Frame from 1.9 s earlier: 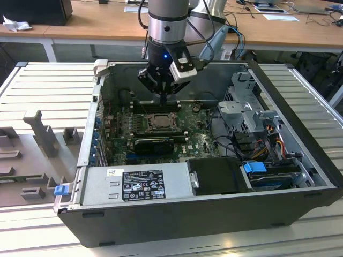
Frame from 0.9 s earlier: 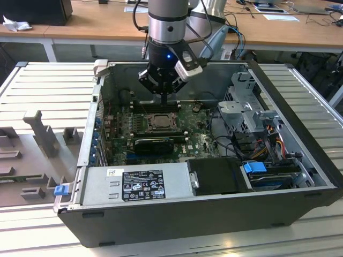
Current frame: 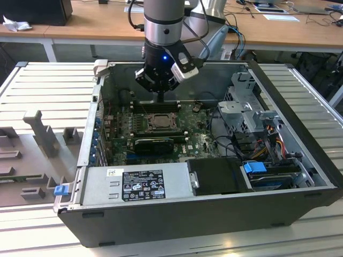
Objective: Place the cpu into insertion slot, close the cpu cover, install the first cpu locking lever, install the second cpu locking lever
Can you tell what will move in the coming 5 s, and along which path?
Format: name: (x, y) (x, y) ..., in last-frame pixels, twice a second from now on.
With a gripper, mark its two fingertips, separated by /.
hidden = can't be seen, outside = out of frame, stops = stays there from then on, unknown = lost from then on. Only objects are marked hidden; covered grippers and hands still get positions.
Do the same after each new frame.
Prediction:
metal CPU locking lever: (143, 108) (143, 108) (143, 108) (143, 108) (143, 108) (143, 108) (143, 108) (143, 108) (143, 107) (144, 107) (155, 109)
gripper: (160, 102)/(160, 102) (158, 102)/(158, 102) (154, 102)/(154, 102) (149, 103)/(148, 103) (142, 104)/(141, 104) (136, 104)/(136, 105) (135, 105)/(134, 105) (133, 105)/(133, 105) (133, 103)/(133, 103) (136, 102)/(136, 102) (147, 102)/(147, 102)

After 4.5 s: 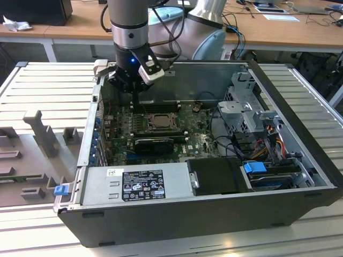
metal CPU locking lever: (144, 107) (155, 109) (159, 109) (159, 109) (159, 110) (159, 110) (160, 111) stops
gripper: (136, 102)/(136, 102) (147, 102)/(147, 102) (158, 102)/(158, 102) (158, 103)/(158, 103) (160, 106)/(160, 106) (161, 106)/(161, 106) (164, 107)/(164, 107) (165, 109)/(165, 109) (166, 111)/(166, 111) stops

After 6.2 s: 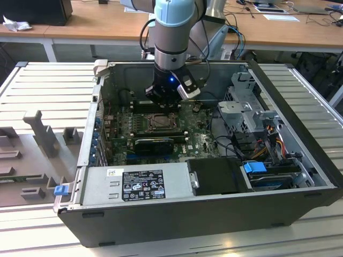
gripper: (166, 113)/(166, 113) (166, 109)/(166, 109) (166, 108)/(166, 108) (167, 109)/(166, 109) (167, 109)/(166, 109) (167, 110)/(166, 110) (167, 106)/(167, 106) (167, 101)/(167, 101) (168, 102)/(168, 102) (168, 104)/(168, 104) (168, 109)/(168, 109)

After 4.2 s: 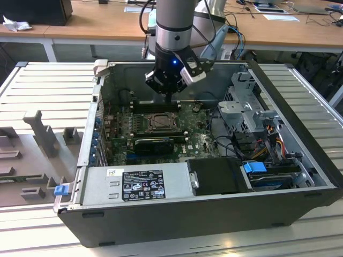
gripper: (168, 103)/(168, 103) (168, 105)/(168, 105) (168, 110)/(168, 110) (168, 115)/(168, 115) (168, 122)/(168, 122) (165, 124)/(165, 124) (159, 125)/(159, 125) (158, 128)/(158, 128) (156, 129)/(156, 129) (151, 129)/(151, 129) (148, 129)/(147, 129)

